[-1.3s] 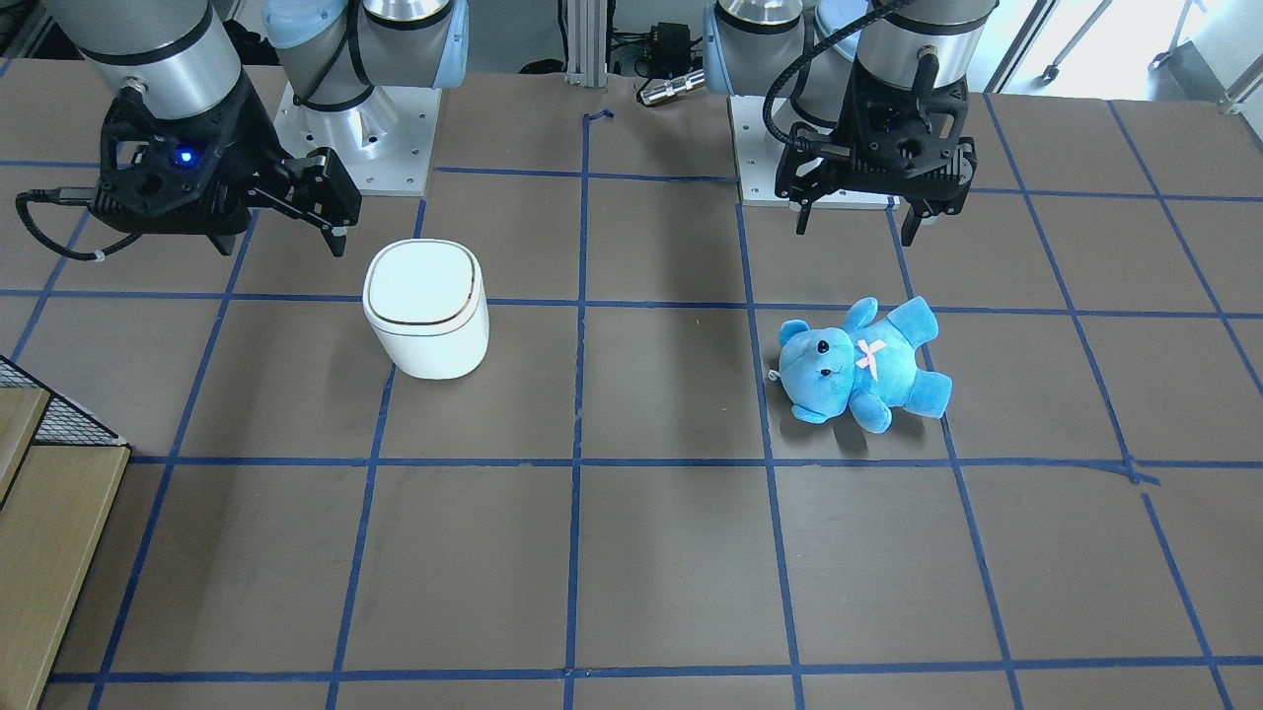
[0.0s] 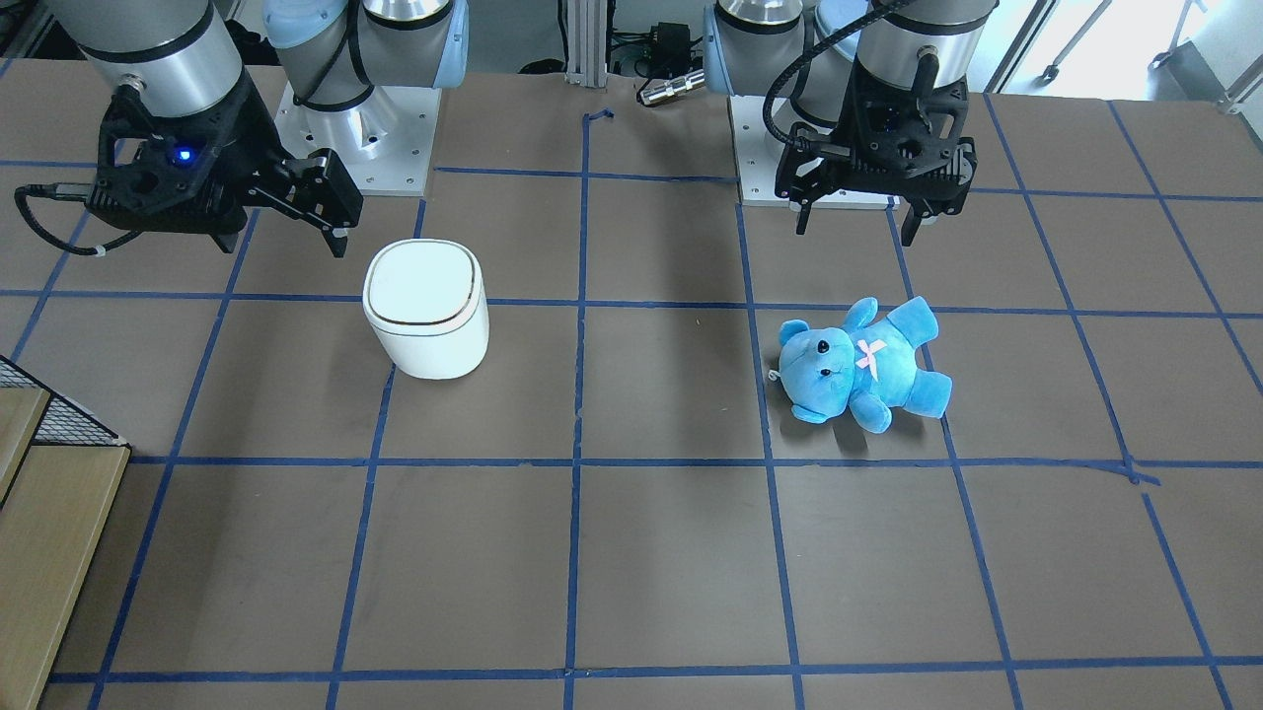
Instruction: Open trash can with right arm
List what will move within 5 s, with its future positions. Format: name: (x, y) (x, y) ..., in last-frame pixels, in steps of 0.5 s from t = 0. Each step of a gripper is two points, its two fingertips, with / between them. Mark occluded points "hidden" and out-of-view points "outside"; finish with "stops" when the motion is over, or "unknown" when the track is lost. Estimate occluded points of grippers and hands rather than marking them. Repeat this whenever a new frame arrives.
robot's right gripper: (336, 249)/(235, 242) (336, 246)/(235, 240) (338, 245)/(236, 239) (339, 248)/(240, 238) (343, 252)/(246, 241) (342, 255)/(250, 244) (343, 255)/(250, 244) (342, 259)/(267, 251) (326, 261)/(325, 261) (359, 264)/(358, 264) (373, 267)/(372, 267)

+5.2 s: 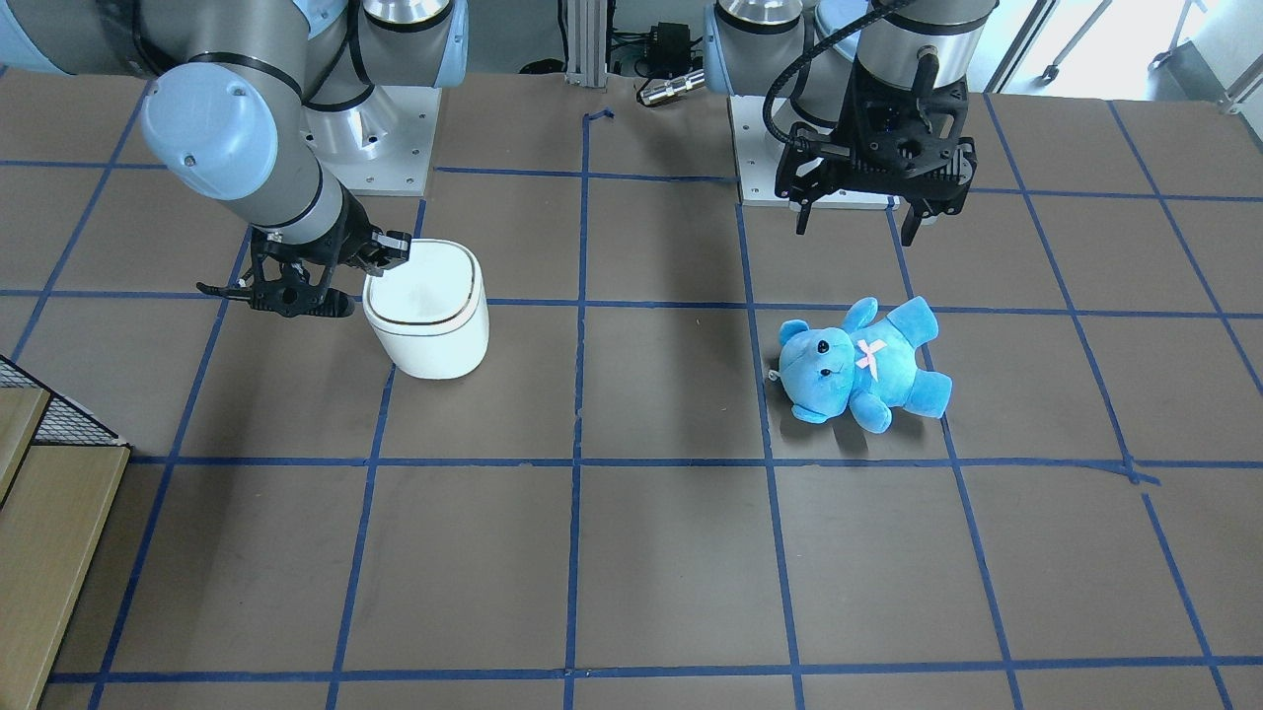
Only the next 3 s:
robot's right gripper: (375, 266)/(375, 266) (380, 270)/(379, 270) (384, 277)/(384, 277) (381, 278)/(380, 278) (360, 271)/(359, 271) (336, 284)/(263, 273) (318, 268)/(217, 252)

